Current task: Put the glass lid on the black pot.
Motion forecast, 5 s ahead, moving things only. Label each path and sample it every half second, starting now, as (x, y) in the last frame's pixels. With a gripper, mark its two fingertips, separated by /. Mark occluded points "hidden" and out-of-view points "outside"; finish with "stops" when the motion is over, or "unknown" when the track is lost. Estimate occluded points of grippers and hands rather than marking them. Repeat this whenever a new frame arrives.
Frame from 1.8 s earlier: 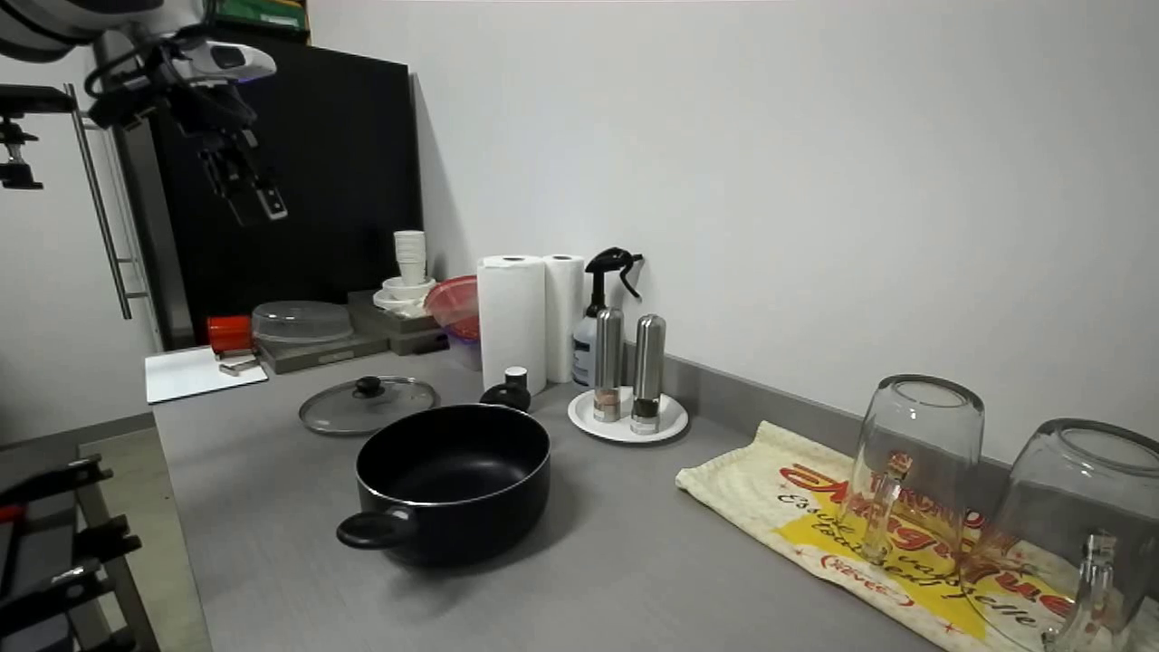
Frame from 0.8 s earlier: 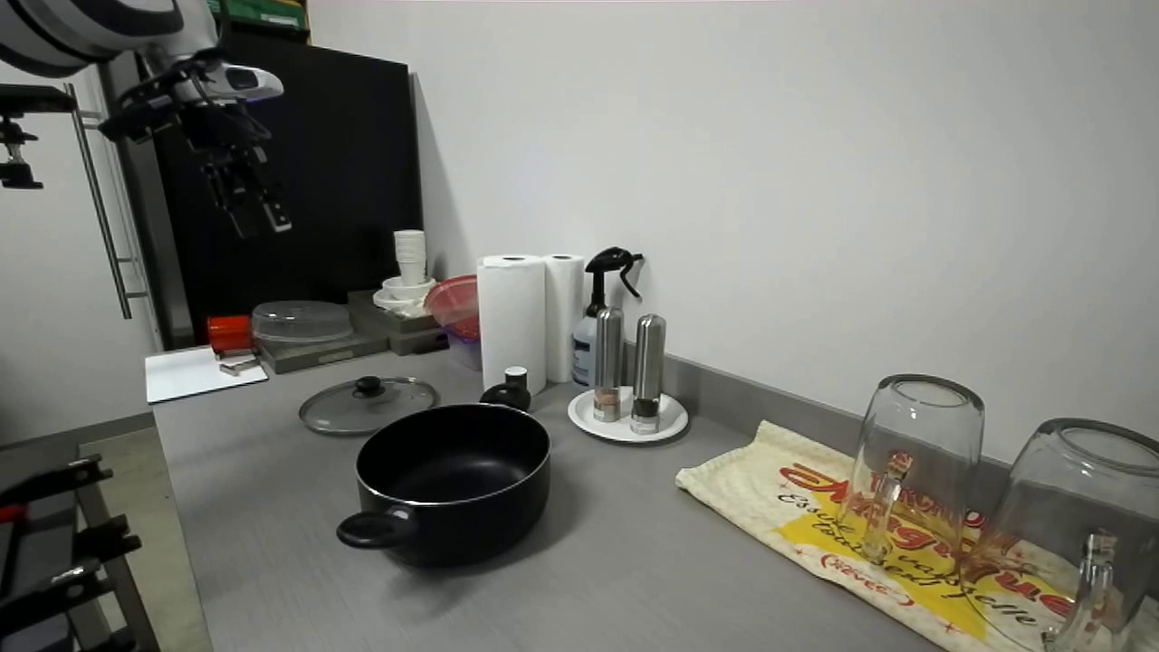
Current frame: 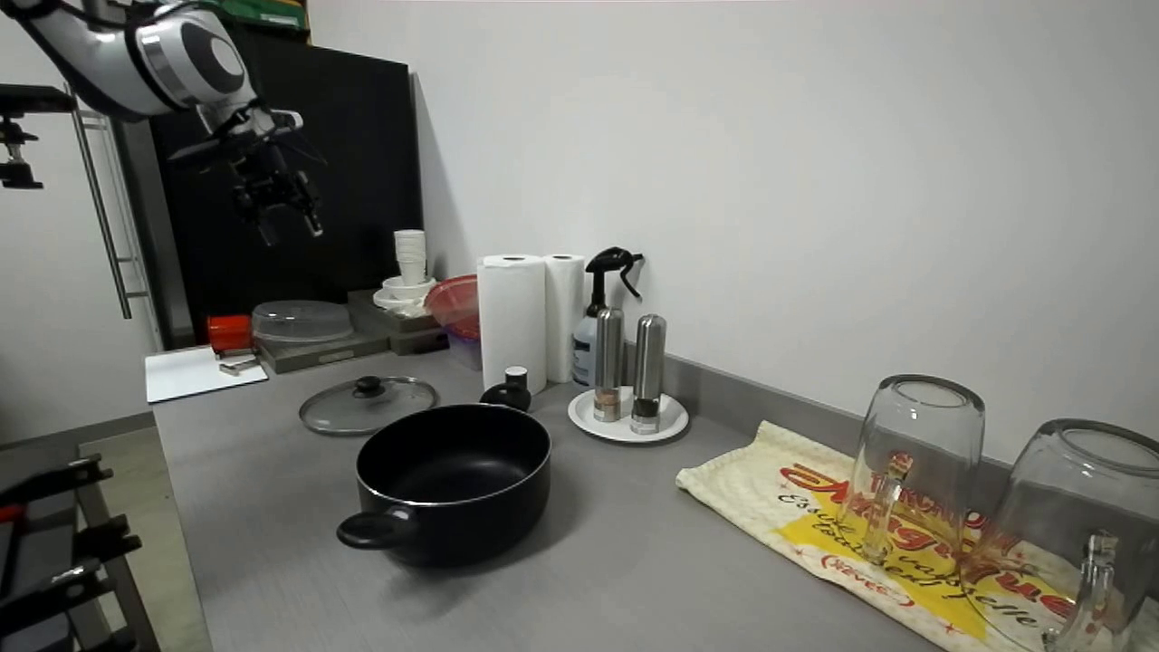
glass lid with black knob: (368, 404) (368, 404) (368, 404) (368, 404) (368, 404) (368, 404) (368, 404) (368, 404) (368, 403) (369, 402) (368, 378)
gripper: (319, 234)/(278, 243) (324, 332)/(281, 335) (368, 338)/(327, 341) (388, 343)/(349, 346) (375, 392)/(336, 390) (382, 383)/(344, 380) (385, 379)/(348, 377) (386, 382)/(349, 380) (382, 389)/(358, 388) (384, 386)/(364, 385) (385, 378)/(365, 377)

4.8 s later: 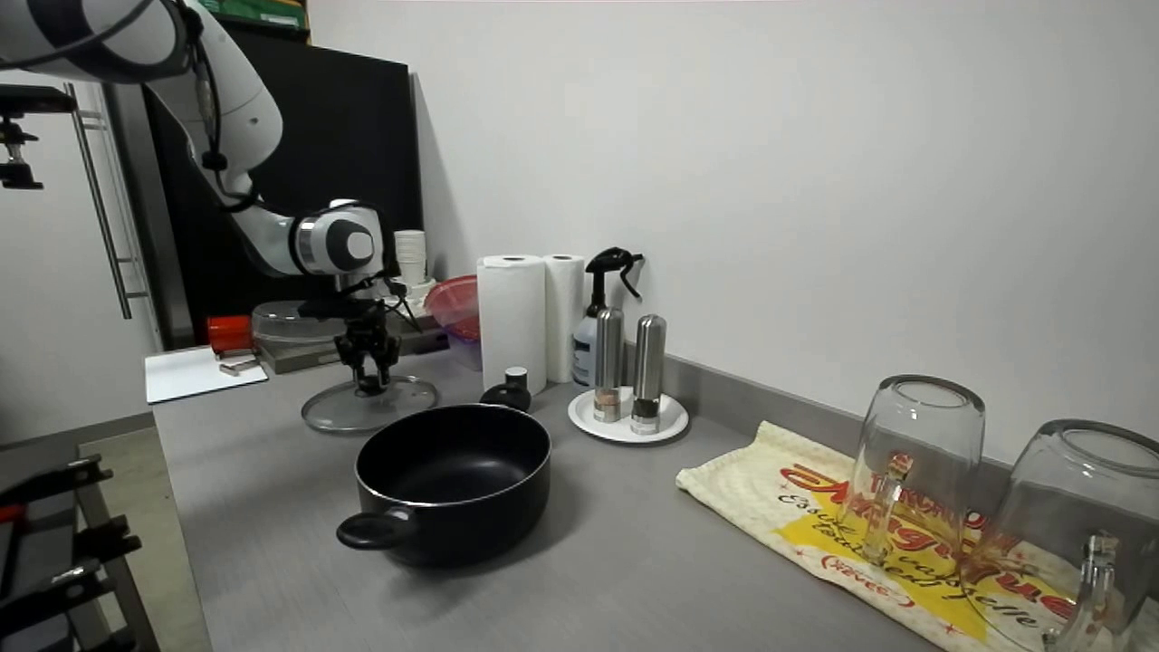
glass lid with black knob: (369, 402) (367, 343) (363, 285) (358, 237) (373, 233) (389, 289) (423, 332) (448, 370) (456, 400) (458, 412) (459, 423)
gripper: (384, 386)/(364, 385) (383, 339)/(363, 340) (373, 260)/(353, 266) (368, 208)/(350, 219) (382, 190)/(366, 204) (397, 269)/(385, 275) (425, 326)/(413, 326) (467, 343)/(455, 340) (470, 378)/(456, 370) (472, 393)/(457, 385) (468, 417)/(453, 407)

